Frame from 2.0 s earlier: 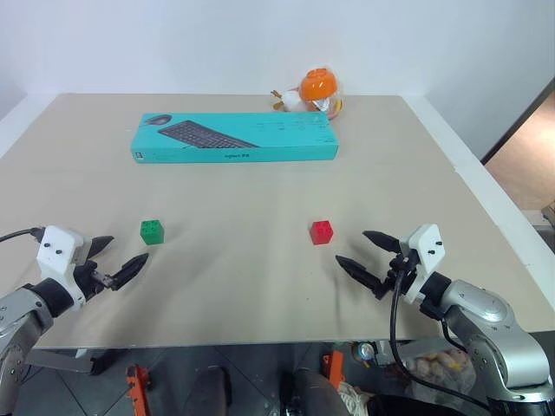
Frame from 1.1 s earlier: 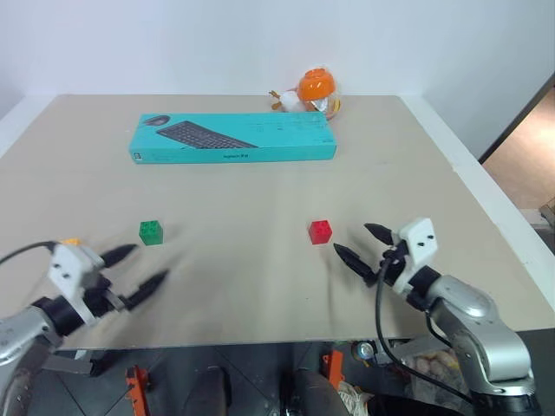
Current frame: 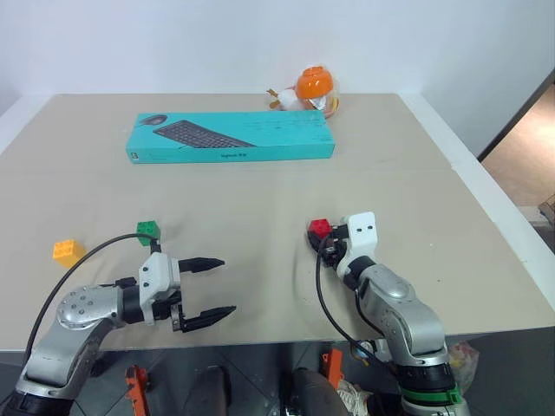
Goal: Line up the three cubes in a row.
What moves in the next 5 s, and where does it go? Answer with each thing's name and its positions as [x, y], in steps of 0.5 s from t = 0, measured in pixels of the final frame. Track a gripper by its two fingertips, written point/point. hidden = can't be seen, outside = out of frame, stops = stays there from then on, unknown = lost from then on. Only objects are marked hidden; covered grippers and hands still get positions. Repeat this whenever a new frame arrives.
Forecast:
red cube brick: [320, 231] [296, 205] [271, 238] [266, 245] stops
green cube brick: [149, 232] [149, 232] [149, 232] [149, 232] [149, 232] [149, 232] [149, 232] [149, 232] [175, 234] [218, 237] [223, 242]
left gripper: [225, 263]/[237, 307] [222, 264]/[235, 307] [206, 257]/[223, 295] [179, 247]/[205, 277] [141, 238]/[181, 257] [108, 233]/[157, 231] [110, 239]/[162, 231] [121, 234]/[171, 228] [164, 233]/[186, 235] [213, 232]/[228, 246] [223, 233]/[231, 252]
right gripper: [332, 226]/[308, 231] [304, 201]/[284, 211] [274, 229]/[265, 248] [264, 227]/[259, 254] [259, 216]/[255, 251] [250, 209]/[247, 250] [254, 205]/[251, 246] [259, 206]/[255, 247] [267, 200]/[260, 239] [279, 195]/[269, 233] [291, 197]/[278, 233]

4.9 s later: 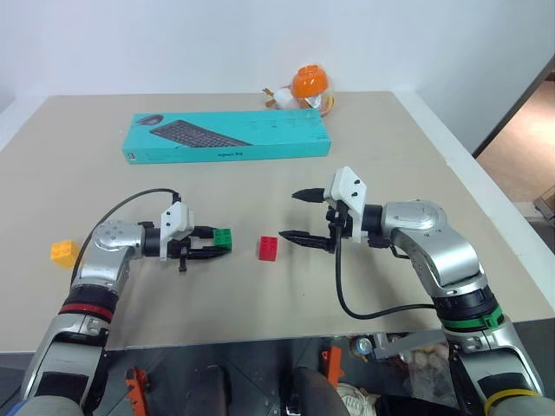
green cube brick: [222, 240] [225, 249] [223, 250] stops
yellow cube brick: [68, 252] [68, 252] [68, 252] [68, 252] [68, 252] [73, 249] [77, 245] [127, 246] [169, 250] [174, 256] [173, 257]
left gripper: [222, 231]/[231, 250] [225, 240]/[232, 259] [156, 235]/[181, 242] [88, 229]/[129, 225] [19, 234]/[75, 218] [42, 241]/[84, 230] [64, 247]/[94, 241] [119, 245]/[143, 248] [168, 246]/[183, 260] [174, 250]/[187, 268] [173, 251]/[185, 269]
right gripper: [291, 196]/[277, 232] [290, 199]/[278, 237] [285, 203]/[277, 242] [279, 207]/[275, 247] [271, 209]/[269, 250] [274, 211]/[271, 251] [277, 212]/[274, 253] [283, 210]/[278, 250] [290, 206]/[283, 245] stops

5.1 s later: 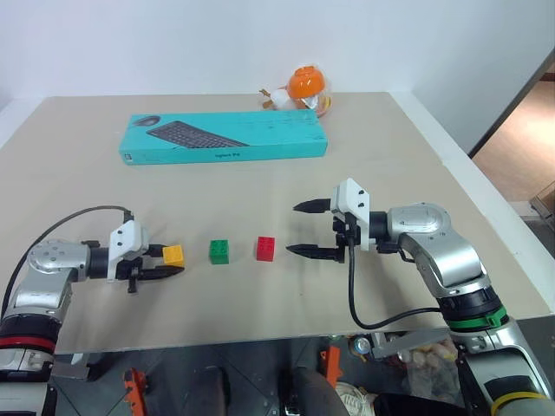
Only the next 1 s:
left gripper: [173, 250]/[185, 269] [170, 217]/[186, 237] [165, 176]/[188, 198]
right gripper: [292, 208]/[285, 247] [296, 196]/[286, 234] [300, 180]/[287, 217]

